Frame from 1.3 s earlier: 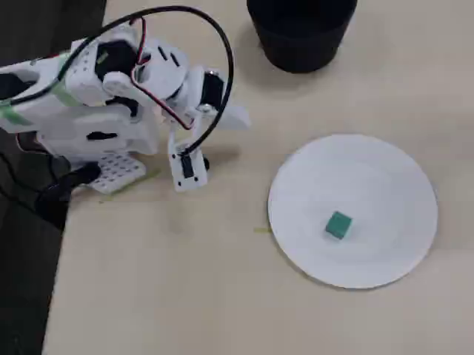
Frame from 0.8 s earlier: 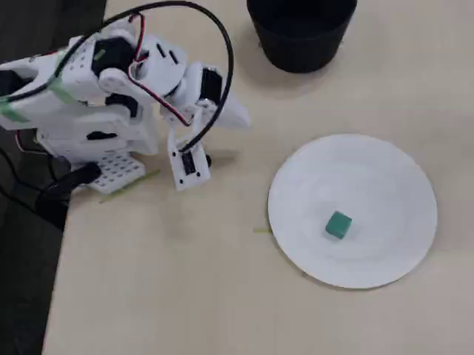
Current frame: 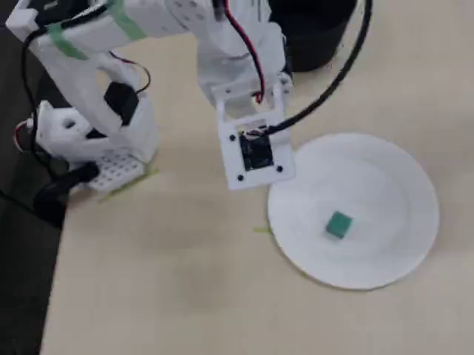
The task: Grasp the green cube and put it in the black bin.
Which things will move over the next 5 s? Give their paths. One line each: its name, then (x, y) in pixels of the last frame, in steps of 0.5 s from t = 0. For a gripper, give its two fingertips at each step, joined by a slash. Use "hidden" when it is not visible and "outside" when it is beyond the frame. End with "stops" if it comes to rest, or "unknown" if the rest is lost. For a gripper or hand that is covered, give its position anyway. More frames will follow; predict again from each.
green cube: (338, 225) (338, 225) (338, 225) (338, 225) (338, 225) (339, 227) (341, 230) (358, 192) (401, 93) hidden hidden
white robot gripper: (276, 101)/(273, 95) (313, 158)/(307, 153) (328, 186)/(316, 174) (348, 216)/(324, 196) (362, 235)/(328, 209) (362, 239)/(329, 215) (356, 239)/(330, 221) (369, 199)/(348, 185) (411, 98)/(392, 86) outside outside

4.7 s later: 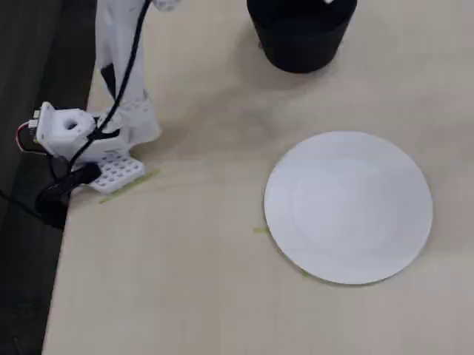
white robot gripper: outside outside outside (299, 59)/(298, 50) (269, 101)/(267, 94) (250, 126)/(248, 119) (247, 134)/(245, 127) stops

